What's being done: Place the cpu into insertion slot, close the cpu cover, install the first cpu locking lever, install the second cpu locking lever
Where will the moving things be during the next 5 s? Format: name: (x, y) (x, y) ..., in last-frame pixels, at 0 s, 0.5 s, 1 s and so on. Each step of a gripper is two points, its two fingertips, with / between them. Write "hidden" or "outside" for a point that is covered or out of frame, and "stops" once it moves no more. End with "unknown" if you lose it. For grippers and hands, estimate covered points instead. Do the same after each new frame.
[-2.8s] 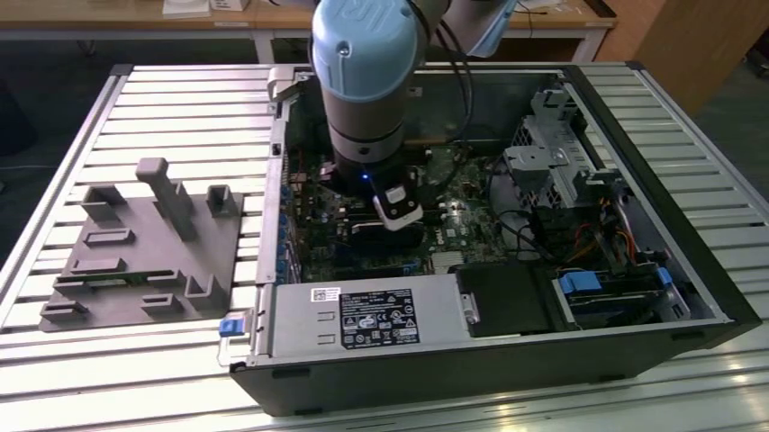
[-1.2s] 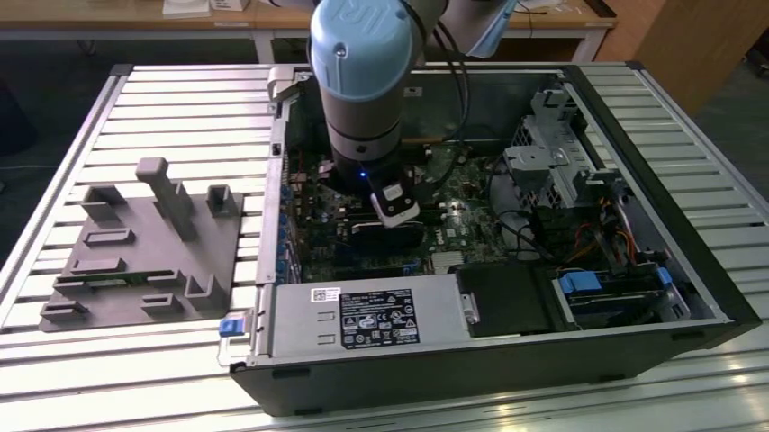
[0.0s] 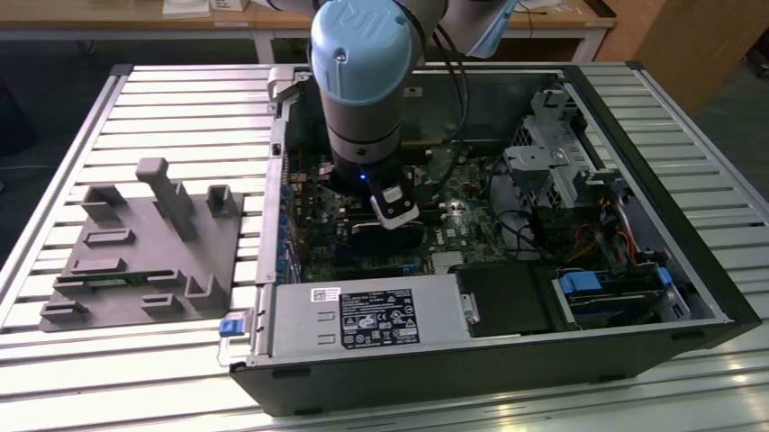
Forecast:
gripper: (370, 211)/(370, 211) (370, 209)/(370, 209) (370, 206)/(370, 206) (370, 203)/(370, 203) (371, 204)/(370, 204) (377, 208)/(376, 208) (387, 207)/(387, 207) (395, 205)/(394, 205) (398, 200)/(397, 200) (398, 195)/(398, 195) (399, 191)/(398, 191)

